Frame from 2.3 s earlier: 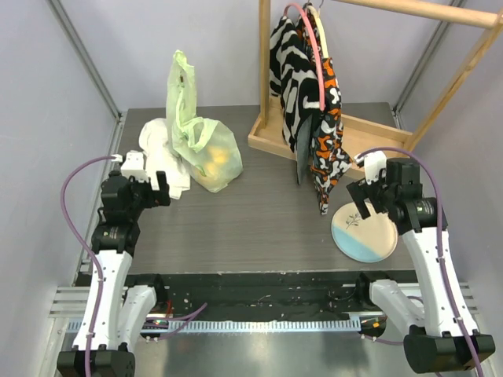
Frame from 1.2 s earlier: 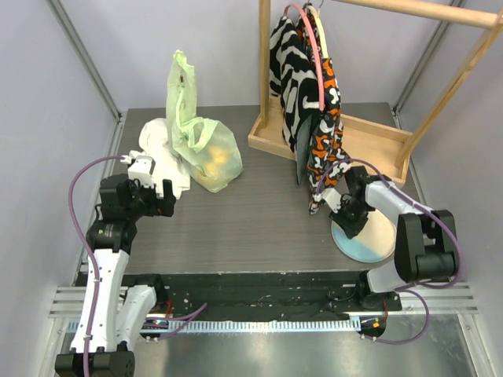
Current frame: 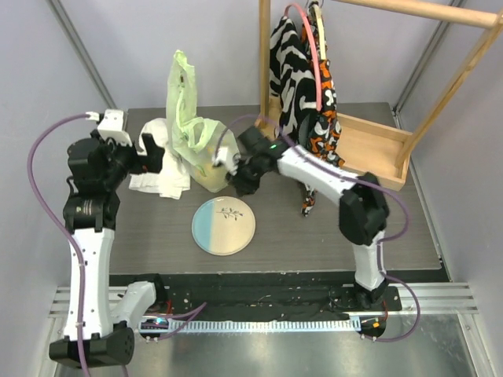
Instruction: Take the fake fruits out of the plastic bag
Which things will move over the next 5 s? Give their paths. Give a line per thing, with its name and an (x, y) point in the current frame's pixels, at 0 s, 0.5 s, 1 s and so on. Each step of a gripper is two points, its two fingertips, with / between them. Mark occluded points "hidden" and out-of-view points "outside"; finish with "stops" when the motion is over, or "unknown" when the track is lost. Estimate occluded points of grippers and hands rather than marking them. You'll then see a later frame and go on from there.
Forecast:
light green plastic bag: (201, 137) (201, 137) (201, 137) (201, 137) (202, 126) (208, 117) (221, 139) (217, 146) (217, 146) (215, 149) (215, 150)
yellow fake pear: (209, 170) (209, 170) (209, 170) (209, 170) (211, 166) (221, 158) (232, 155) (223, 156) hidden hidden hidden
yellow fake apple: (219, 156) hidden hidden (219, 156) (216, 150) (211, 140) hidden hidden hidden hidden hidden
robot's left gripper: (131, 145)/(163, 148) (150, 68)/(178, 70) (166, 48)/(193, 59) (180, 55)/(180, 55) (181, 62)/(181, 62) (159, 42)/(160, 42) (179, 156)/(180, 156) (175, 147)/(175, 147) (166, 153)/(166, 153) (164, 164)/(164, 163) (161, 163)/(162, 162)
robot's right gripper: (239, 195)/(240, 190) (300, 144)/(307, 137) (207, 155)/(220, 148) (192, 144)/(206, 148) (193, 134)/(193, 135) (242, 77)/(242, 77) (269, 176)/(274, 169) (232, 159)/(233, 154) (216, 169)/(217, 169) (209, 152)/(209, 152) (202, 173)/(202, 172)

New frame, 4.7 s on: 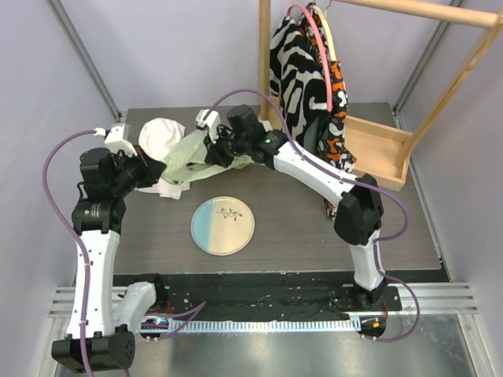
light green plastic bag: (215, 151) (215, 150) (216, 161) (218, 174) (218, 175) (219, 176) (217, 175) (215, 173) (215, 173) (218, 174) (221, 166)
yellow fake pear: hidden hidden hidden (231, 185) (234, 190) (227, 186) (223, 187) (222, 187) (222, 187) (218, 188) (207, 209)
robot's left gripper: (163, 164)/(164, 164) (160, 162)/(160, 162) (158, 167)/(159, 167) (166, 175)/(167, 175) (167, 175)/(167, 174) (167, 170)/(167, 170) (169, 173)/(169, 173) (168, 174)/(168, 174) (168, 174)/(168, 173) (169, 166)/(169, 166) (163, 138)/(164, 138)
robot's right gripper: (205, 161)/(205, 160) (200, 162)/(201, 161) (244, 197)/(244, 196) (233, 175)/(239, 165) (232, 200)/(243, 183) (237, 189)/(239, 186) (226, 190)/(236, 177) (221, 188)/(232, 176) (225, 185)/(232, 177) (222, 168)/(228, 156) (207, 229)/(207, 216)

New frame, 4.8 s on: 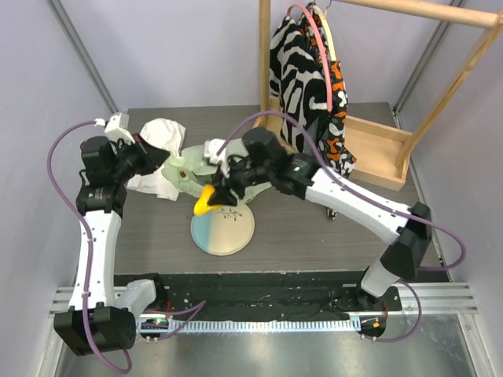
light green plastic bag: (219, 171) (225, 158) (227, 163) (228, 172) (226, 171) (224, 165) (226, 161) (234, 194) (241, 177) (239, 140) (247, 155)
yellow fake pear: (207, 200) (205, 225) (204, 226) (204, 223) stops
yellow fake apple: hidden (250, 168) (249, 170) (248, 172) hidden (243, 167) (240, 159) (243, 171) hidden hidden hidden
dark red fake grapes: hidden (231, 167) (228, 171) (225, 177) (223, 176) (223, 168) (222, 163) hidden hidden hidden hidden
robot's left gripper: (167, 152)/(167, 152) (161, 136)/(162, 136) (160, 136)/(161, 136) (168, 158)/(169, 157) (168, 159)/(168, 159) (169, 164)/(169, 164) (170, 165)/(170, 165) (172, 162)/(172, 161) (180, 167)/(180, 167) (181, 86)/(181, 86) (197, 148)/(197, 148)
robot's right gripper: (210, 199)/(211, 185) (205, 230)/(207, 218) (202, 230)/(209, 206) (226, 169)/(229, 155) (235, 184)/(238, 177) (245, 173)/(256, 160) (242, 167)/(251, 152) (241, 179)/(249, 165) (271, 212)/(278, 195) (272, 123)/(284, 109) (278, 185)/(287, 170)

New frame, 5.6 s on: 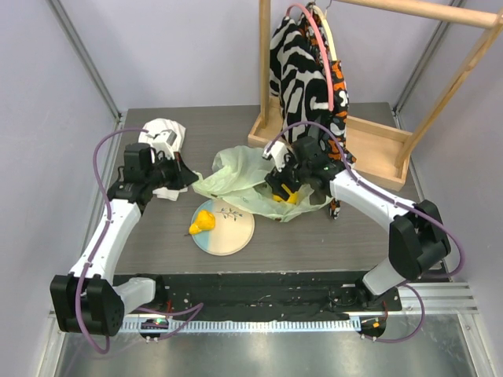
light green plastic bag: (260, 184) (260, 184) (260, 183) (262, 183) (262, 183) (262, 183) (261, 183) (254, 179) (257, 170) stops
yellow fake apple: (285, 194) (287, 195) (289, 192) (287, 193) (287, 193) (288, 193) (276, 188) (234, 221) (225, 207) (221, 201) (219, 202)
robot's left gripper: (196, 176)/(197, 176) (196, 176)/(197, 176) (196, 176)/(197, 176) (197, 174)/(197, 174) (197, 174)/(197, 174) (197, 173)/(197, 173) (197, 171)/(197, 171) (197, 157)/(197, 157) (194, 151)/(194, 151) stops
robot's right gripper: (274, 192)/(285, 175) (276, 198)/(287, 181) (282, 187)/(287, 180) (264, 170)/(270, 162) (280, 187)/(290, 179) (282, 195)/(295, 187) (276, 175)/(287, 167) (230, 222)/(233, 209) (223, 202)/(229, 195) (215, 202)/(223, 197) (234, 183)/(247, 171)

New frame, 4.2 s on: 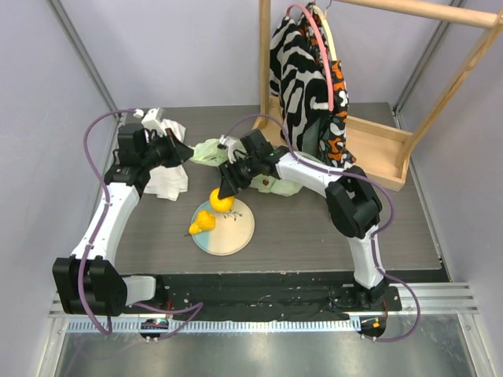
light green plastic bag: (258, 167) (257, 169) (257, 171) (256, 173) (255, 177) (250, 179) (246, 184) (239, 181) (239, 178) (261, 177) (263, 180)
dark red fake grapes: hidden hidden hidden (255, 174) (252, 174) (250, 178) (246, 178) hidden (242, 172) (268, 176) (279, 186)
robot's left gripper: (193, 151)/(193, 151) (191, 151)/(192, 151) (194, 163)/(194, 163) (192, 171)/(192, 171) (190, 175)/(190, 175) (184, 177)/(184, 177) (180, 186)/(180, 186) (184, 175)/(184, 175) (187, 171)/(188, 171) (201, 168)/(201, 168) (202, 158)/(202, 158)
robot's right gripper: (219, 198)/(226, 192) (213, 200)/(226, 192) (243, 170)/(255, 152) (255, 176)/(262, 169) (261, 176)/(262, 175) (265, 195)/(266, 195) (267, 204)/(268, 202) (237, 177)/(246, 164) (238, 166)/(249, 154) (297, 178)/(310, 166) (259, 181)/(262, 175)

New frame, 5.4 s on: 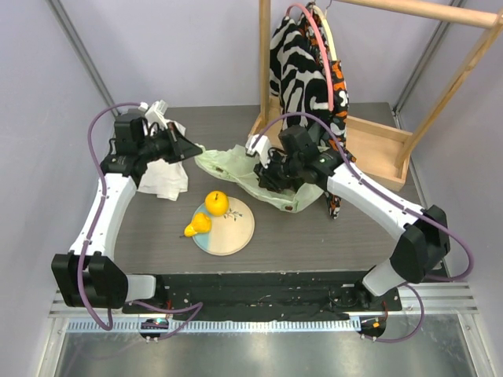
light green plastic bag: (263, 178) (264, 176) (260, 170) (258, 166) (259, 168) (260, 170) (260, 169) (261, 167) (261, 167) (262, 168) (269, 186)
dark red fake grapes: (277, 185) (275, 180) (274, 174) (274, 171) (275, 173) (276, 175) (275, 173) (272, 168) (272, 167) (274, 170) (270, 171)
robot's left gripper: (201, 150)/(201, 149) (201, 156)/(201, 156) (206, 167)/(206, 167) (209, 171)/(209, 171) (208, 171)/(208, 171) (209, 169)/(209, 169) (210, 168)/(210, 168) (216, 172)/(216, 172) (218, 174)/(218, 175) (219, 170)/(219, 170) (220, 167)/(220, 167)
robot's right gripper: (260, 184)/(263, 177) (270, 163)/(274, 159) (253, 171)/(267, 157) (251, 164)/(260, 156) (269, 166)/(274, 161) (266, 180)/(269, 176) (252, 172)/(262, 168) (248, 168)/(267, 167) (254, 164)/(260, 163) (272, 175)/(274, 174) (283, 214)/(287, 207)

